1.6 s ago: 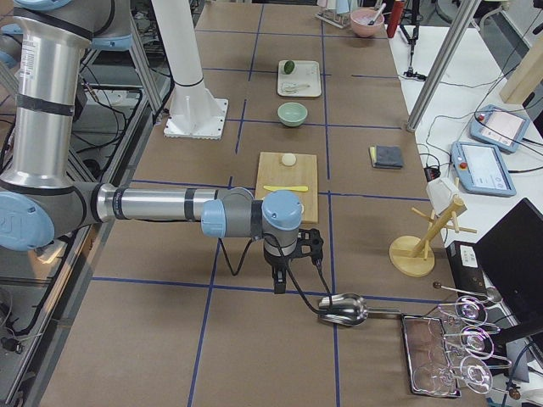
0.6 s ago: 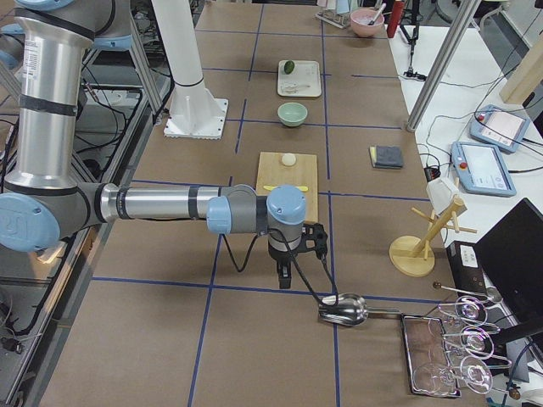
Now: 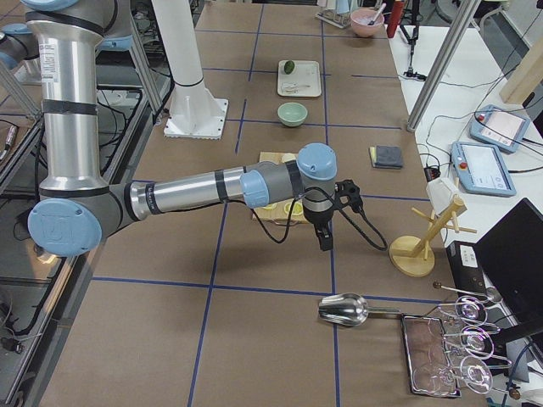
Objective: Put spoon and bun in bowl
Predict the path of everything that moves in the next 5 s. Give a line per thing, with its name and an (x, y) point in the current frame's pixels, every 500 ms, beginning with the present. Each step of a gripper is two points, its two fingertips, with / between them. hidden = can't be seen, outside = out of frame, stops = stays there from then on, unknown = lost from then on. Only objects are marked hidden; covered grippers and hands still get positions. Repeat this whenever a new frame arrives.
white spoon: (295, 88) (295, 88) (295, 88) (295, 88) (295, 88) (295, 88) (295, 88) (296, 89) (302, 92) (301, 102) (301, 107)
robot's left gripper: outside/(319, 0) outside/(329, 7) (331, 28)/(324, 35) (314, 55)/(313, 64) (303, 76)/(305, 85) (298, 86)/(299, 93) (298, 89)/(298, 92) (298, 89)/(299, 91) (303, 91)/(304, 93) (304, 106)/(305, 108) (300, 107)/(304, 112)

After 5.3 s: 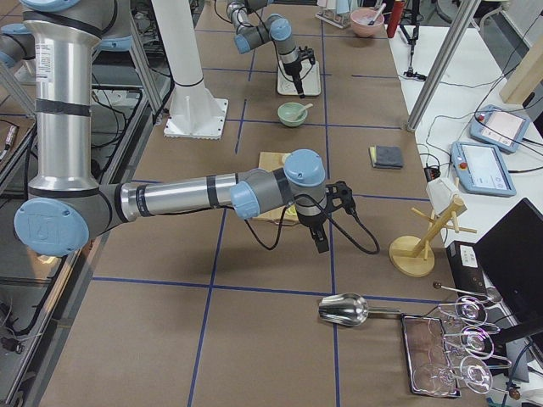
round white bun: (288, 159) hidden hidden (288, 159) (288, 159) (288, 159) (288, 159) (288, 159) (287, 155) (287, 141) (289, 123)
robot's left gripper: (298, 98)/(302, 108) (312, 66)/(307, 78) (332, 19)/(324, 30) outside outside stops
robot's right gripper: (311, 224)/(321, 250) (311, 199)/(322, 224) (317, 147)/(325, 171) (314, 121)/(318, 143) (299, 123)/(303, 141) (296, 143)/(300, 158) (293, 149)/(296, 160) (290, 156)/(290, 158) (289, 152)/(289, 153) (288, 139)/(288, 139) (293, 108)/(293, 108)

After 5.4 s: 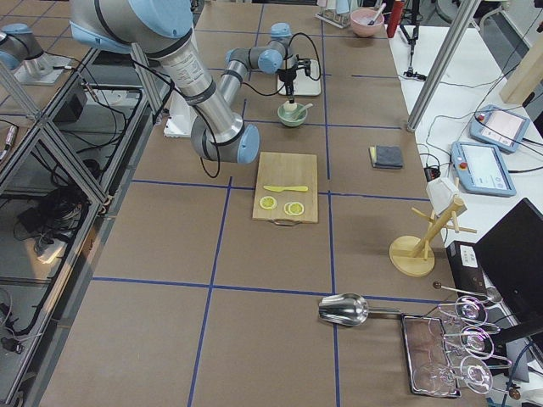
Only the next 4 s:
robot's right gripper: (292, 102)/(292, 102) (290, 100)/(290, 107) (306, 95)/(308, 108) (332, 122)/(339, 138) (340, 178)/(354, 198) (310, 234)/(319, 260) (288, 255)/(291, 284) stops

